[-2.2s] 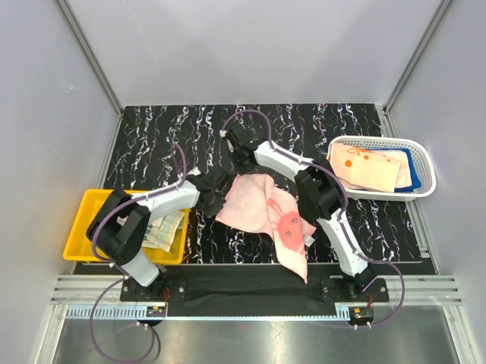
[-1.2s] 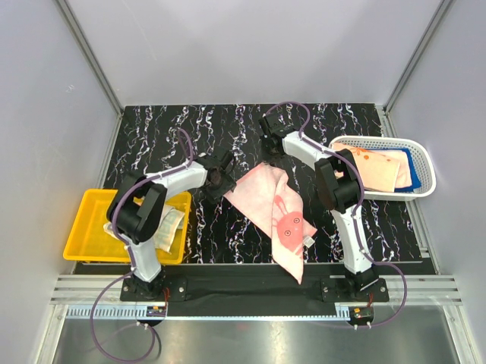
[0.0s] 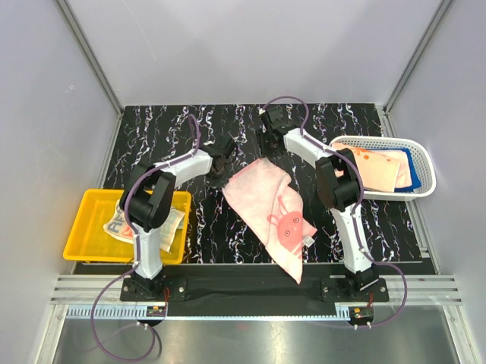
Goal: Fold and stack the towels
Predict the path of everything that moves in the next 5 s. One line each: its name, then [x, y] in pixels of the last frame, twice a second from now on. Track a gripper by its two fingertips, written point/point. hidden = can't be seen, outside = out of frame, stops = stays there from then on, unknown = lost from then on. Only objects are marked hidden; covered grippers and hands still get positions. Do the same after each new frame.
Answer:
pink rabbit towel: [271, 208] [269, 209] [261, 198] [249, 181] [252, 173] [260, 170] [263, 175] [263, 188] stops
robot's left gripper: [221, 186]/[221, 186] [220, 182]/[220, 182] [213, 144]/[213, 144] [199, 143]/[199, 143] [201, 107]/[201, 107] [230, 117]/[230, 117] [230, 139]/[230, 139] [231, 176]/[231, 176] [233, 182]/[233, 182] [233, 187]/[233, 187] [231, 189]/[231, 189]
robot's right gripper: [261, 157]/[270, 156] [267, 159]/[267, 159] [280, 140]/[280, 140] [295, 137]/[295, 137] [298, 101]/[298, 101] [292, 119]/[292, 119] [293, 135]/[293, 135] [293, 175]/[293, 175] [296, 182]/[296, 182] [297, 188]/[297, 188] [296, 190]/[296, 190]

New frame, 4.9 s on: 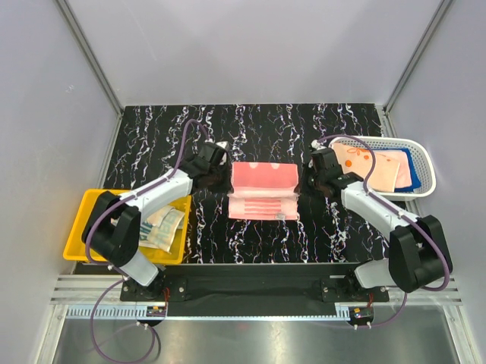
robot's left gripper: [231, 190]/[231, 190] [232, 202]/[232, 202] [227, 206]/[234, 206] [235, 186]/[241, 185] [227, 197]/[236, 197] [228, 166]/[236, 164] [230, 167]/[235, 166] [235, 165]/[235, 165] [234, 162]/[234, 162] stops
robot's right gripper: [296, 190]/[296, 190] [295, 201]/[295, 201] [293, 202]/[299, 203] [291, 195]/[297, 196] [294, 198]/[299, 199] [291, 169]/[298, 171] [291, 167]/[299, 169] [293, 167]/[299, 168] [297, 163]/[298, 163] [294, 166]/[300, 168] [295, 168]/[296, 168]

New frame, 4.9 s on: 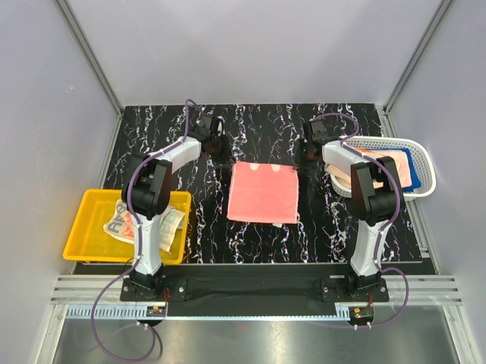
pink rabbit towel: [264, 193] [264, 189] [264, 181] [282, 186] [299, 189] [299, 189] [299, 189] [299, 189] [299, 189] [296, 186] [284, 177]
robot's left gripper: [234, 161]/[234, 161] [229, 158]/[229, 158] [219, 164]/[219, 164] [218, 157]/[218, 157] [242, 164]/[244, 164] [257, 195]/[263, 189] [262, 194]/[267, 188] [263, 191]/[266, 187] [265, 189]/[265, 189] [259, 189]/[259, 189] [238, 175]/[238, 175]
robot's right gripper: [295, 168]/[296, 169] [299, 162]/[299, 162] [305, 164]/[305, 164] [306, 162]/[306, 162] [299, 156]/[299, 156] [299, 155]/[299, 155] [299, 155]/[299, 155] [299, 155]/[299, 155] [299, 155]/[299, 155] [300, 152]/[300, 152] [306, 144]/[306, 144]

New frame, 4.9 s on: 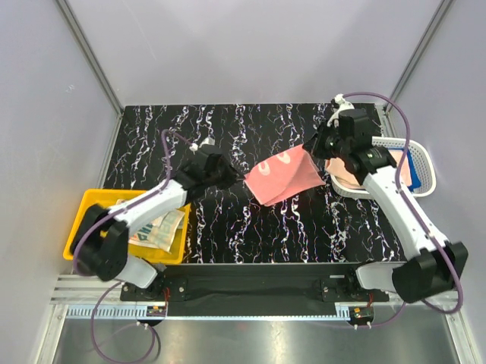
pink rabbit towel: [285, 176] [280, 181] [269, 197] [265, 195] [262, 193] [261, 192] [261, 192] [260, 190] [256, 174] [256, 175] [256, 182]
robot's left gripper: [244, 177]/[244, 177] [229, 170]/[229, 170] [230, 171]/[230, 171] [222, 156]/[234, 147] [218, 209]/[231, 205] [226, 220]/[239, 217] [234, 219]/[234, 219] [232, 204]/[232, 204] [222, 123]/[222, 123] [224, 123]/[224, 123] [224, 166]/[224, 166]
robot's right gripper: [304, 146]/[304, 146] [311, 150]/[311, 150] [302, 163]/[302, 163] [283, 162]/[298, 167] [296, 200]/[307, 203] [291, 210]/[302, 213] [294, 210]/[295, 211] [297, 201]/[297, 201] [286, 140]/[286, 140] [285, 122]/[285, 122] [290, 170]/[290, 170]

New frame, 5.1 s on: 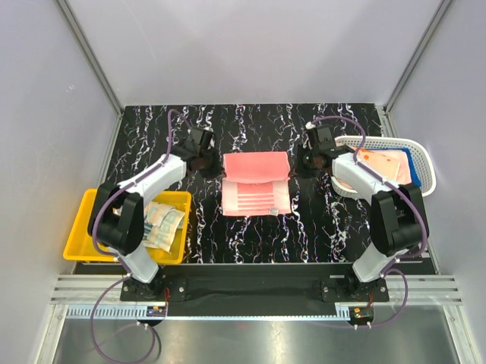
robot's left gripper: [224, 174]/[224, 174] [222, 186]/[222, 186] [225, 199]/[225, 199] [223, 202]/[223, 202] [223, 215]/[226, 214] [217, 180]/[227, 177] [217, 169]/[227, 168] [217, 166]/[226, 165] [220, 164]/[226, 162] [224, 162]/[227, 161] [226, 162]/[226, 162]
robot's right gripper: [289, 175]/[289, 175] [286, 186]/[286, 186] [288, 195]/[288, 195] [289, 195]/[289, 195] [288, 210]/[291, 210] [286, 178]/[296, 180] [284, 164]/[294, 165] [284, 163]/[292, 164] [284, 161]/[289, 162] stops

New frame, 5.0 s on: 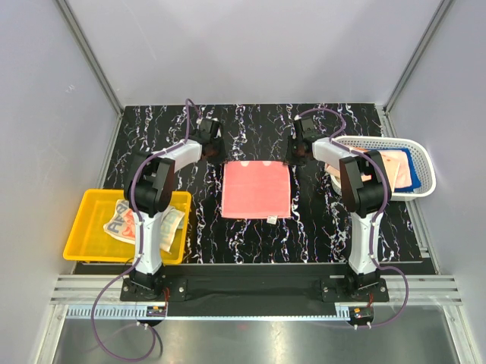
pink rabbit towel: [257, 190] [257, 190] [260, 185] [262, 192] [262, 195] [262, 197] [263, 198] [263, 198] [263, 199] [274, 193] [299, 177]
robot's left gripper: [226, 162]/[226, 162] [225, 163]/[225, 163] [225, 158]/[225, 158] [228, 172]/[228, 172] [229, 188]/[229, 188] [229, 197]/[229, 197] [223, 205]/[229, 203] [231, 197]/[237, 196] [229, 207]/[234, 207] [225, 193]/[230, 193] [220, 194]/[225, 194]
robot's right gripper: [285, 164]/[287, 164] [287, 161]/[287, 161] [290, 154]/[290, 154] [295, 173]/[295, 173] [298, 184]/[298, 184] [298, 196]/[298, 196] [295, 196]/[307, 200] [291, 196]/[304, 199] [284, 197]/[289, 197] [299, 192]/[299, 192] [321, 155]/[321, 155]

